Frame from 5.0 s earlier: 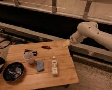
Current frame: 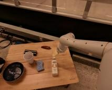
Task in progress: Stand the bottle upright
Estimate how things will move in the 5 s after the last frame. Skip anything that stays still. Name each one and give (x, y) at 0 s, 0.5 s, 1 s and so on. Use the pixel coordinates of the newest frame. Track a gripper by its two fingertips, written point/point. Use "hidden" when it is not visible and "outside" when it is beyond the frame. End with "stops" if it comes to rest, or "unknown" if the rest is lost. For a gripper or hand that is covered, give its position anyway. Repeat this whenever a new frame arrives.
small plastic bottle with white label: (55, 67) (55, 67) (55, 67) (55, 67) (55, 66) (56, 65) (56, 64) (57, 62) (57, 61) (57, 60) (58, 59)
robot's right gripper: (53, 57)/(62, 53) (51, 59)/(59, 55) (49, 60)/(58, 56) (50, 60)/(59, 56) (50, 60)/(58, 57) (50, 61)/(59, 58) (50, 60)/(59, 58) (51, 60)/(57, 59) (53, 59)/(56, 58) (54, 55)/(55, 55) (54, 50)/(54, 50)

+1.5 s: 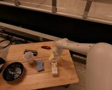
small plastic bottle with white label: (55, 67) (55, 66) (56, 65) (56, 64) (57, 62) (57, 61) (57, 60) (58, 59) (57, 58) (57, 56) (56, 54)
robot's right gripper: (50, 60)/(59, 56) (50, 60)/(58, 57) (50, 61)/(59, 58) (50, 60)/(59, 58) (51, 60)/(57, 59) (53, 59)/(56, 58) (54, 55)/(55, 55) (54, 50)/(54, 50) (54, 48)/(55, 48) (54, 46)/(55, 46) (54, 44)/(55, 44)

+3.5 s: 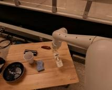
small plastic bottle with white label: (58, 59) (57, 58) (57, 56) (56, 54) (56, 53) (55, 51) (55, 49) (54, 48) (53, 46) (53, 44) (52, 43)
robot's right gripper: (54, 50)/(54, 50) (54, 48)/(55, 48) (54, 46)/(55, 46) (54, 44)/(55, 44) (53, 43)/(54, 42) (53, 42)/(53, 41) (52, 41)/(53, 41) (52, 40)/(52, 39) (51, 39)/(52, 39) (49, 35)/(50, 35) (49, 34)/(50, 34)

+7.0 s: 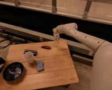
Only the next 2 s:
small plastic bottle with white label: (57, 37) (55, 38) (54, 38) (54, 39) (55, 39)
robot's right gripper: (54, 30)/(55, 29) (53, 30)/(54, 29) (52, 30)/(52, 30) (53, 30)/(54, 30) (55, 31)/(55, 31)

